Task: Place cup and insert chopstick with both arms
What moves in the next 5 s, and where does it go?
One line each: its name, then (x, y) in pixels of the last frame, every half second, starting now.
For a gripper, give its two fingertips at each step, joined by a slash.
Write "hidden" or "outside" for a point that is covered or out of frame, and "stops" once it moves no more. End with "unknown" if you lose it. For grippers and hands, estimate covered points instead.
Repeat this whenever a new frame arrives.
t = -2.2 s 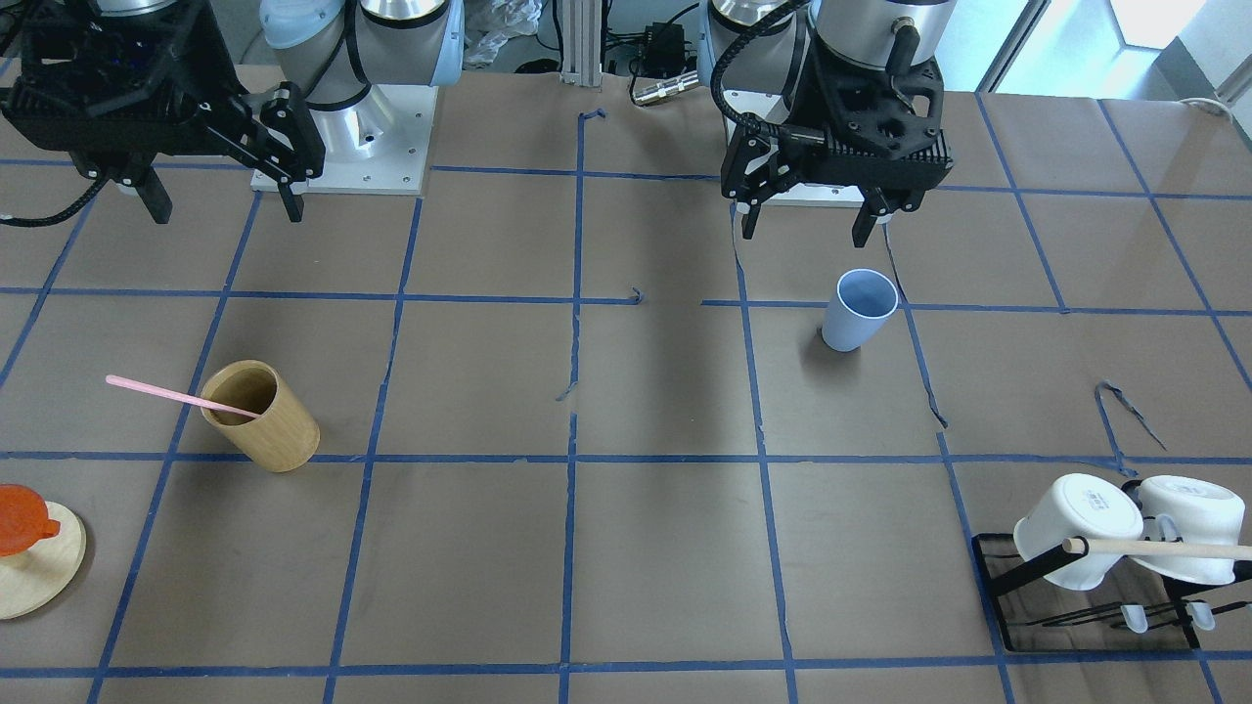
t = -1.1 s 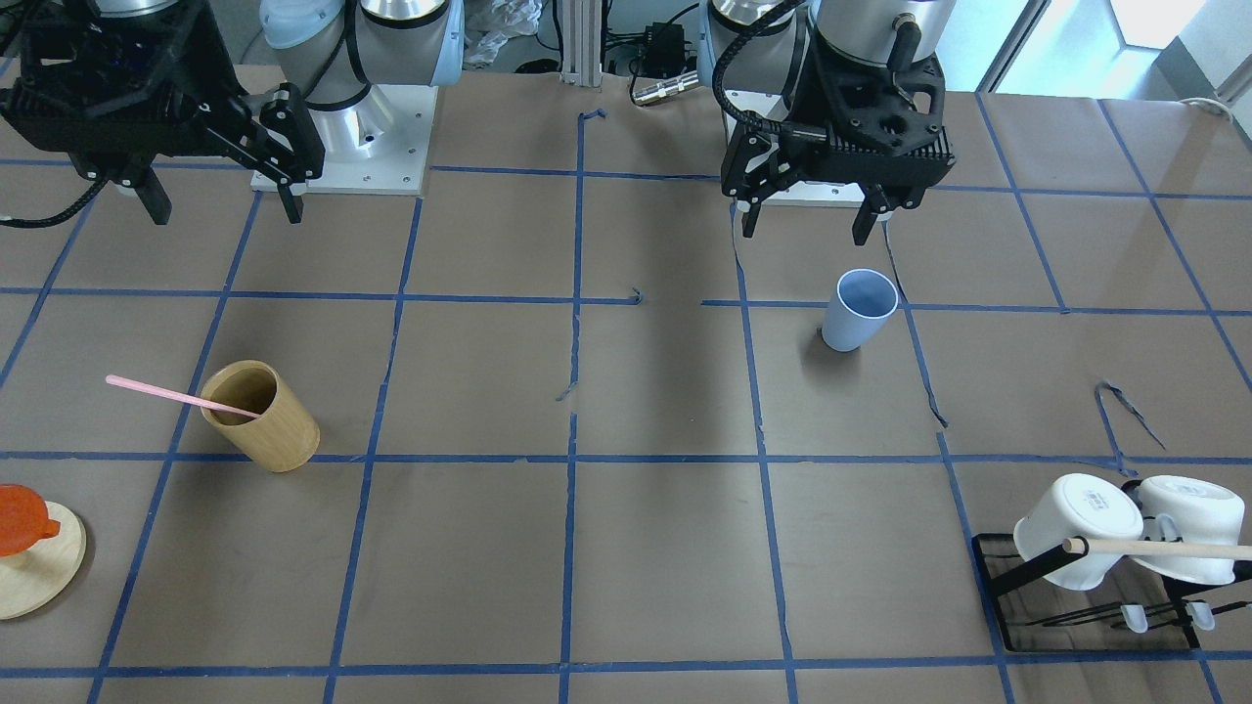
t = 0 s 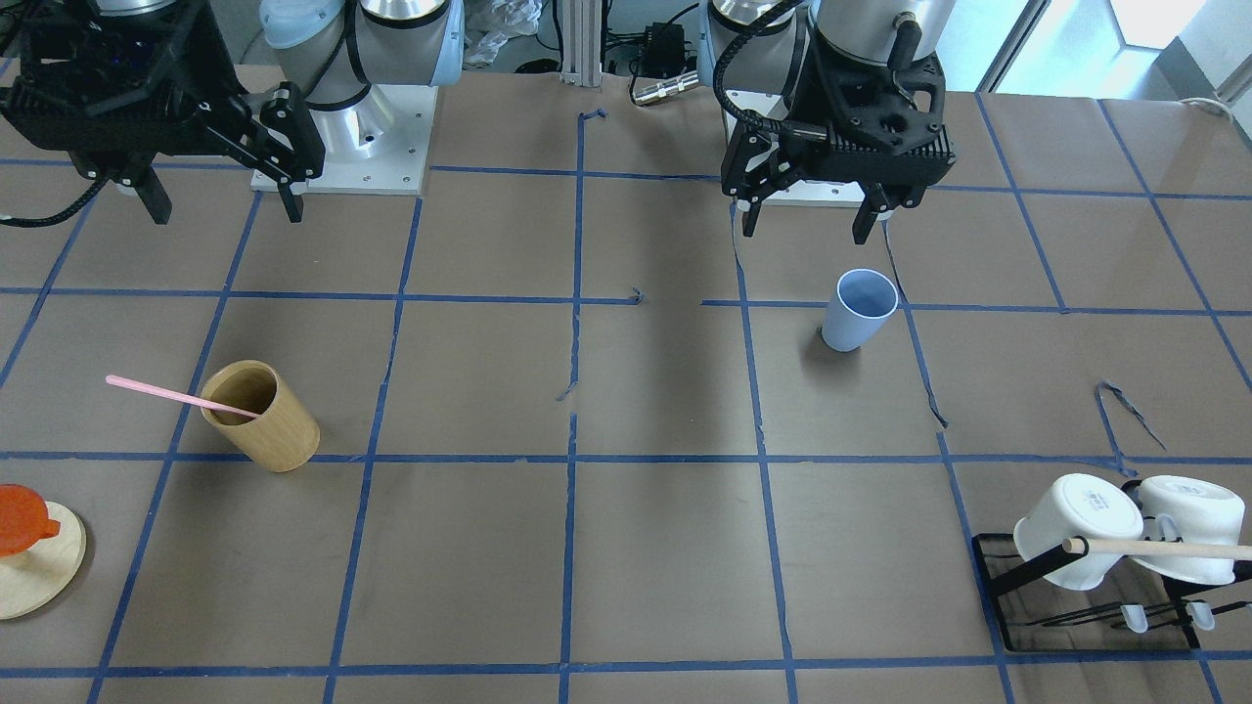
light blue cup: (859, 311) (859, 311) (859, 311) (859, 311) (859, 311) (859, 311) (849, 322) (829, 345) (807, 368) (672, 404) (620, 417)
robot's left gripper: (852, 237)/(751, 231) (852, 237)/(751, 231) (851, 242)/(752, 236) (860, 271)/(777, 266) (859, 299)/(789, 298) (859, 296)/(796, 297) (835, 300)/(814, 301) (832, 315)/(829, 315) (785, 354)/(781, 355) (647, 394)/(643, 396) (558, 414)/(554, 415)
robot's right gripper: (294, 215)/(172, 216) (296, 216)/(175, 218) (295, 222)/(172, 227) (289, 260)/(165, 292) (196, 302)/(96, 377) (109, 344)/(52, 434) (141, 390)/(126, 456) (149, 390)/(142, 445) (158, 374)/(147, 431) (152, 370)/(142, 423) (146, 369)/(137, 413)

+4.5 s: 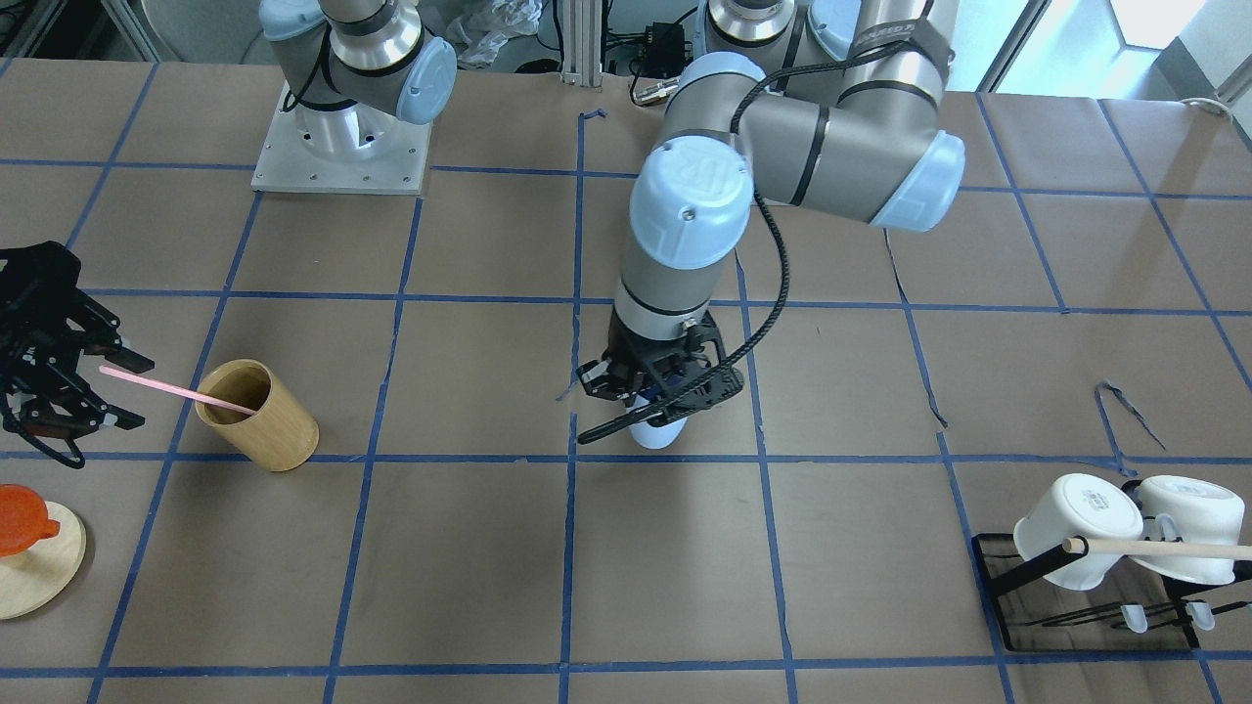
light blue cup: (661, 407) (617, 418) (575, 428) stops
pink chopstick: (190, 395) (192, 397) (194, 399) (194, 399) (192, 394) (180, 362) (191, 334) (287, 321) (383, 327) (469, 366) (504, 369)
robot's left gripper: (634, 396)/(631, 398) (556, 414)/(552, 416) (562, 415)/(540, 424) (632, 390)/(557, 411) (753, 279)/(664, 274) (817, 178)/(725, 164) (844, 211)/(746, 195) (877, 242)/(776, 239) (879, 220)/(781, 222) (878, 213)/(780, 215) (878, 208)/(780, 210)
robot's right gripper: (150, 370)/(140, 422) (147, 369)/(137, 412) (155, 371)/(149, 399) (156, 378)/(154, 387) (153, 382)/(151, 390) (143, 374)/(141, 382) (104, 279)/(99, 288) (186, 230)/(178, 238) (378, 291)/(369, 297) (465, 316)/(455, 319) (542, 303)/(532, 305)

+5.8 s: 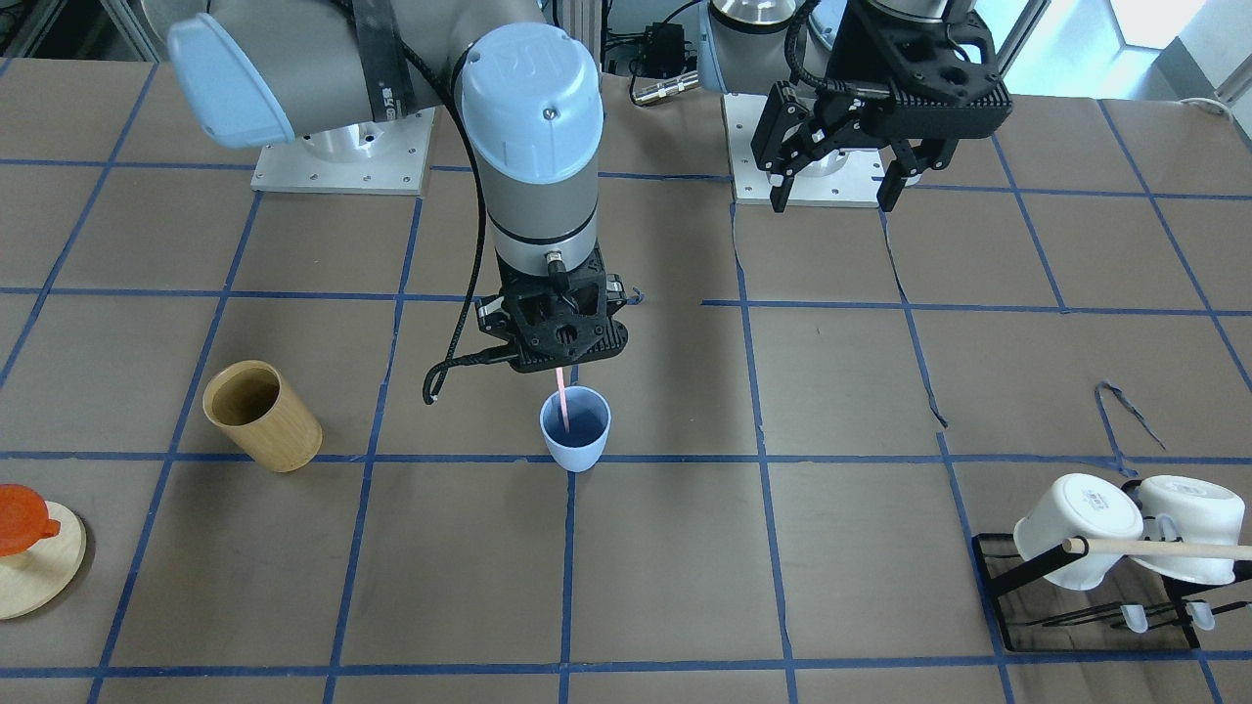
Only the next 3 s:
robot's right gripper: (560, 343)/(551, 345) (565, 368)/(557, 370) (568, 378)/(558, 380) (595, 372)/(523, 388) (486, 371)/(381, 387) (391, 248)/(275, 267) (378, 219)/(265, 235)

